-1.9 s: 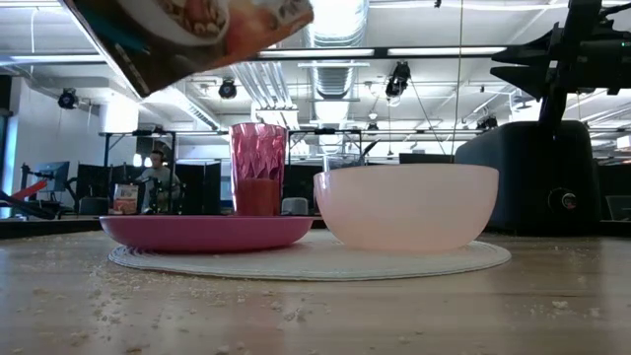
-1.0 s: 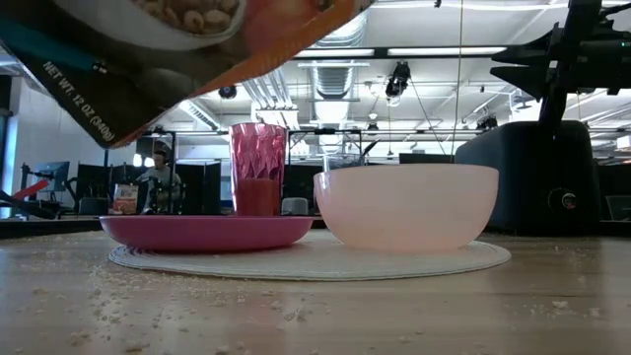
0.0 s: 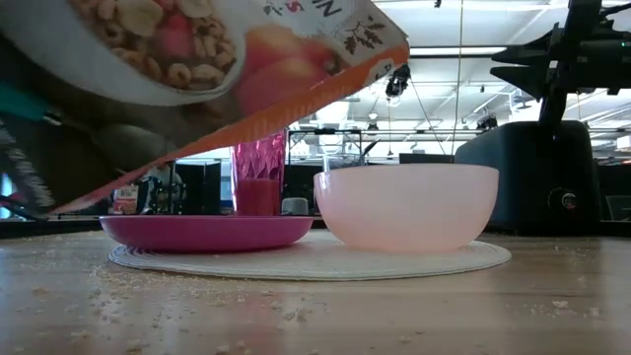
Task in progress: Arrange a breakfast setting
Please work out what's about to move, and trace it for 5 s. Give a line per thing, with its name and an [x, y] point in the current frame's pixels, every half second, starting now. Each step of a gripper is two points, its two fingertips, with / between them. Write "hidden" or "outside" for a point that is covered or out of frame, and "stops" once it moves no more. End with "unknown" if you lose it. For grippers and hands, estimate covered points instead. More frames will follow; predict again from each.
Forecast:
orange Pumpkin O's cereal box: [163, 64] [171, 60] [191, 46] [225, 49] [270, 54] [323, 54] [322, 54] [336, 54] [362, 54] [369, 53] [375, 50]

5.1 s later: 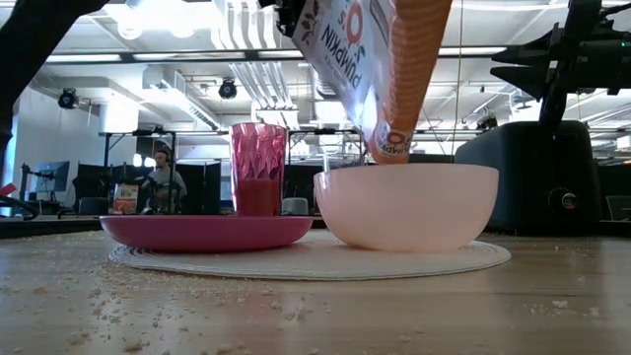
orange Pumpkin O's cereal box: [377, 49] [367, 47] [377, 45] [379, 43] [377, 44] [375, 45] [383, 41] [384, 34] [232, 79] [207, 54] [181, 34]

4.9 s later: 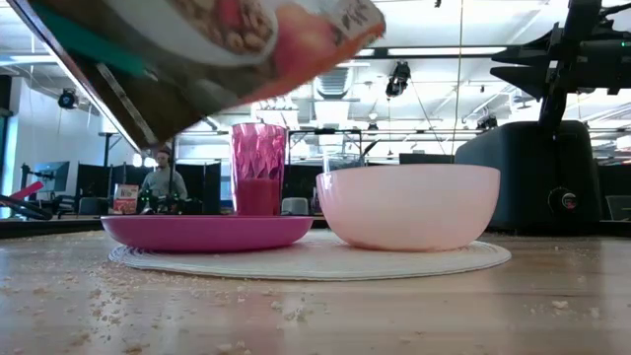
orange Pumpkin O's cereal box: [187, 35] [158, 30] [128, 74] [128, 60] [137, 48] [140, 58] [132, 101] [129, 136] [134, 139] [143, 137] [154, 142]
robot's left gripper: outside outside outside outside outside outside [149, 29]/[149, 29] [140, 77]/[140, 77] [149, 83]/[149, 83] [154, 107]/[154, 107] [156, 124]/[156, 124]

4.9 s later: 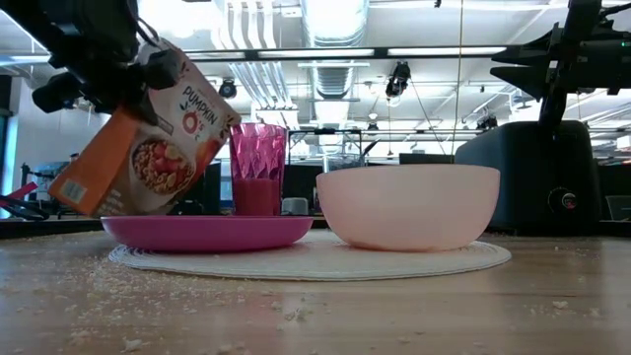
orange Pumpkin O's cereal box: [150, 141] [172, 146] [173, 139] [155, 141] [137, 145] [134, 145] [134, 145] [134, 144] [130, 143] stops
robot's left gripper: [155, 123]/[155, 123] [159, 107]/[159, 107] [160, 131]/[160, 131] [150, 134]/[150, 134] [138, 135]/[138, 135] [127, 142]/[127, 142] [130, 142]/[130, 142] [123, 141]/[135, 144] [114, 139]/[133, 144] [98, 142]/[127, 149] [87, 136]/[126, 144]

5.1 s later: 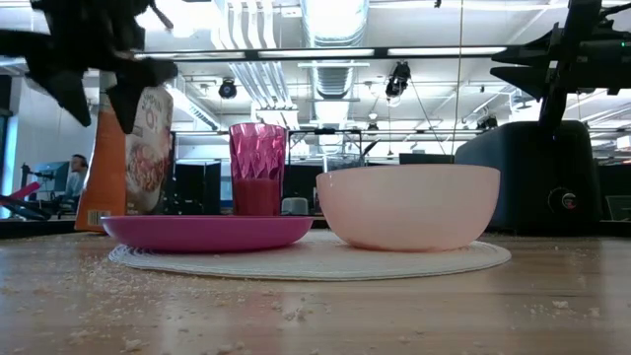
robot's left gripper: [89, 126]/[126, 133] [128, 66]/[149, 54] [151, 40]/[157, 32] [140, 62]/[145, 54] [142, 73]/[149, 69] [143, 73]/[149, 72] [140, 87]/[148, 82] [141, 86]/[148, 80] [137, 89]/[144, 85] [136, 95]/[143, 90] [135, 97]/[142, 92]
robot's right gripper: [495, 83]/[494, 92] [495, 83]/[494, 92] [495, 83]/[494, 92] [495, 83]/[494, 92] [495, 80]/[495, 89] [498, 69]/[497, 79] [492, 68]/[495, 75] [514, 90]/[522, 94] [523, 109]/[543, 112] [521, 122]/[537, 121] [518, 142]/[533, 139]

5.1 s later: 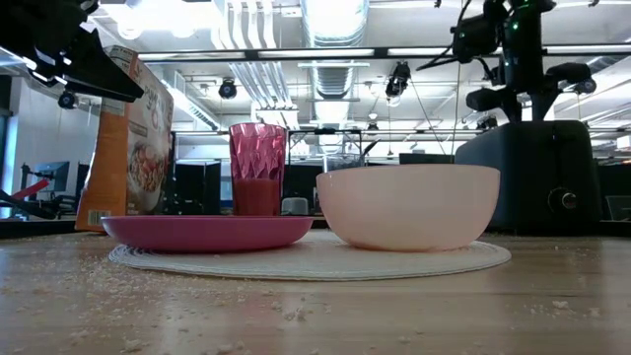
brown bagel half: hidden hidden hidden hidden hidden hidden hidden [513, 132] [506, 122] [478, 111] [390, 90]
robot's right gripper: [520, 144]/[534, 141] [508, 147]/[521, 145] [508, 147]/[520, 145] [513, 152]/[523, 150] [511, 153]/[518, 152] [512, 153]/[515, 152] [504, 141]/[507, 140] [504, 133]/[507, 133] [497, 118]/[500, 118] [487, 106]/[490, 106] [394, 70]/[396, 72]

